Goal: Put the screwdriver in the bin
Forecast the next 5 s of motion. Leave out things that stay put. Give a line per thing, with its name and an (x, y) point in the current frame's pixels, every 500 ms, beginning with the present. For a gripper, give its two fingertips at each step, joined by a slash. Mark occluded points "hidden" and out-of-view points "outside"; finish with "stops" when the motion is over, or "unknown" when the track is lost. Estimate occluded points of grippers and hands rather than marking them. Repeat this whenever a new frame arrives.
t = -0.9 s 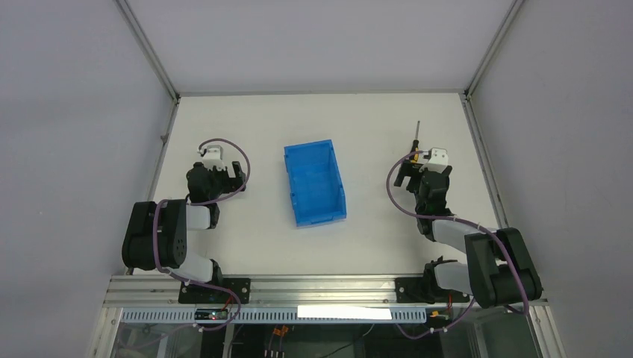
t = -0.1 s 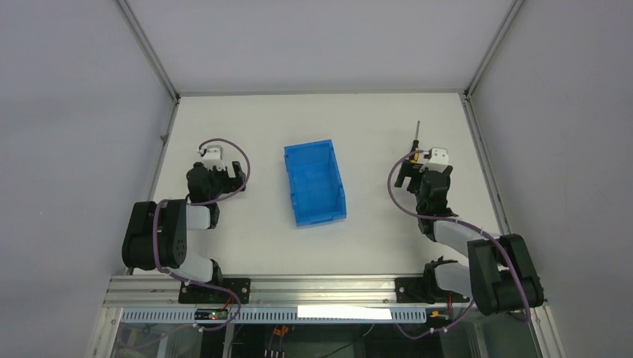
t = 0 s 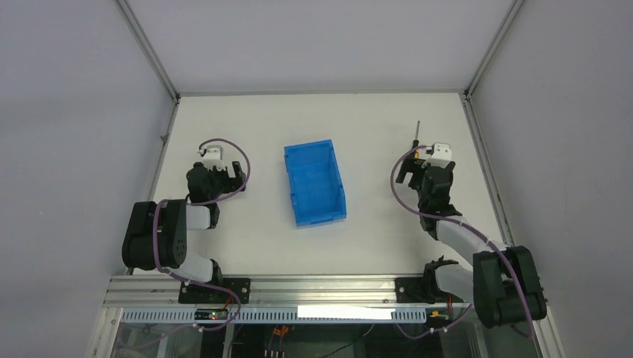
black and yellow screwdriver: (415, 143) (415, 143) (415, 143) (415, 143) (415, 143) (415, 143) (415, 143) (417, 142) (427, 118) (435, 91) (399, 83)
right gripper: (399, 182)/(412, 187) (409, 150)/(426, 156) (423, 119)/(443, 124) (421, 112)/(441, 116) (411, 123)/(428, 125) (405, 141)/(420, 144) (406, 155)/(417, 158) (410, 154)/(418, 156) (420, 133)/(428, 135) (429, 111)/(438, 113) (398, 109)/(407, 108)

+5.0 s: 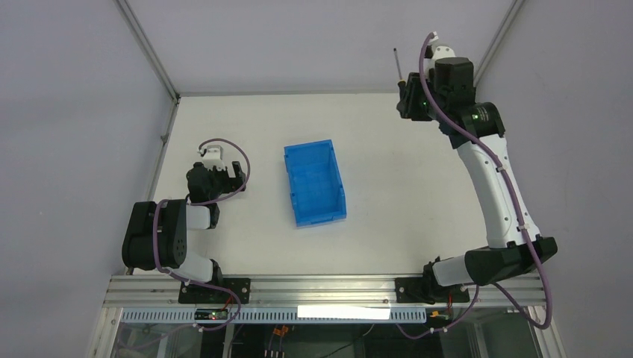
black and yellow screwdriver: (401, 83) (338, 100) (309, 136) (307, 155) (308, 172) (312, 184) (315, 191) stops
right gripper: (400, 109)/(408, 108) (346, 129)/(354, 125) (319, 161)/(326, 156) (316, 178)/(323, 173) (314, 191)/(322, 186) (312, 195)/(323, 188) (308, 194)/(322, 187) (301, 174)/(317, 167) (301, 151)/(318, 144) (355, 126)/(373, 124) (405, 106)/(424, 108)

